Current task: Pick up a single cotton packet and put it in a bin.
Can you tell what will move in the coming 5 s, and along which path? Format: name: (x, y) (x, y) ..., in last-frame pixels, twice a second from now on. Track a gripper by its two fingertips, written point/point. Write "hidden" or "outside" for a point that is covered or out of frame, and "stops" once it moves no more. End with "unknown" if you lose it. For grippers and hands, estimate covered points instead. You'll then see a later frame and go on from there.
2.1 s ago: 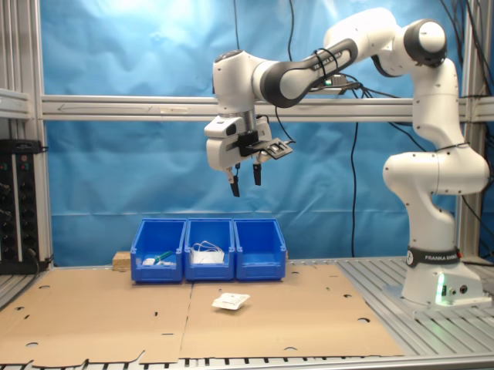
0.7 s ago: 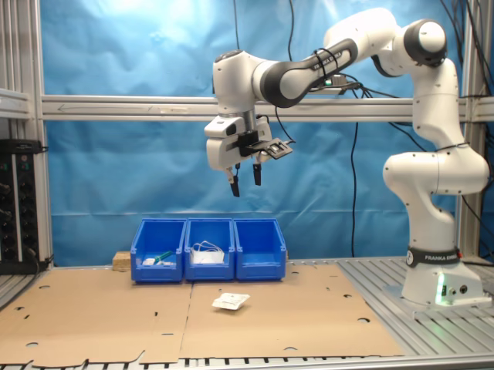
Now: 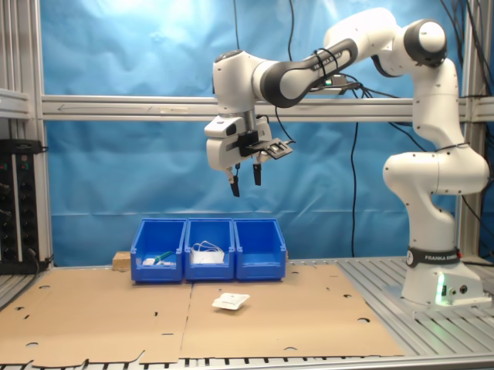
gripper: (237, 196)/(258, 186) (237, 196)/(258, 186) (237, 196)/(258, 186) (237, 196)/(258, 186) (237, 196)/(258, 186) (237, 197)/(258, 186) (241, 213)/(262, 201) (243, 232)/(263, 218) (237, 235)/(257, 221) (236, 237)/(255, 224) (237, 242)/(256, 227)

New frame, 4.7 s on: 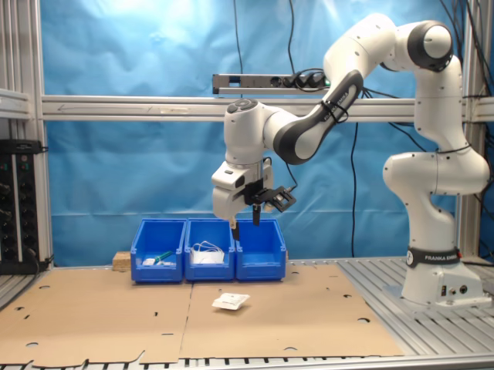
gripper: (236, 239)/(256, 225) (237, 243)/(256, 228) (237, 244)/(256, 230) (237, 251)/(256, 235) (236, 255)/(254, 238) (227, 266)/(246, 248) (224, 282)/(243, 264) (219, 299)/(238, 281) (217, 303)/(236, 285) stops

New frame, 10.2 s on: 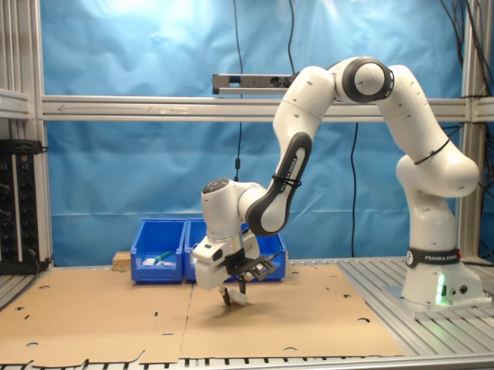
white cotton packet: (236, 296) (235, 293) (234, 280) (232, 268) (234, 251) (239, 232) (245, 215) (252, 210) (256, 207) (257, 212) (258, 236)
gripper: (226, 306)/(245, 292) (233, 300)/(238, 297) (234, 299)/(236, 297) (231, 285)/(234, 283) (227, 251)/(230, 249) (235, 233)/(238, 231) (243, 222)/(246, 221) (251, 216)/(254, 215) (255, 214)/(258, 213) stops

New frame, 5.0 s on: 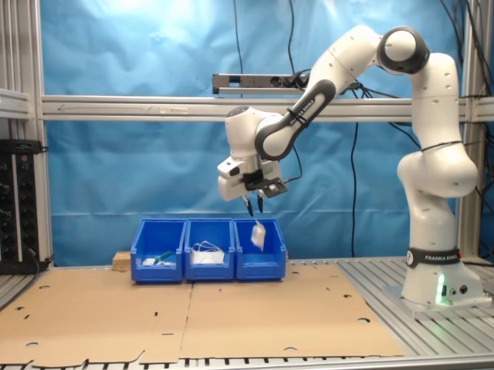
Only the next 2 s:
white cotton packet: (258, 236) (255, 254) stops

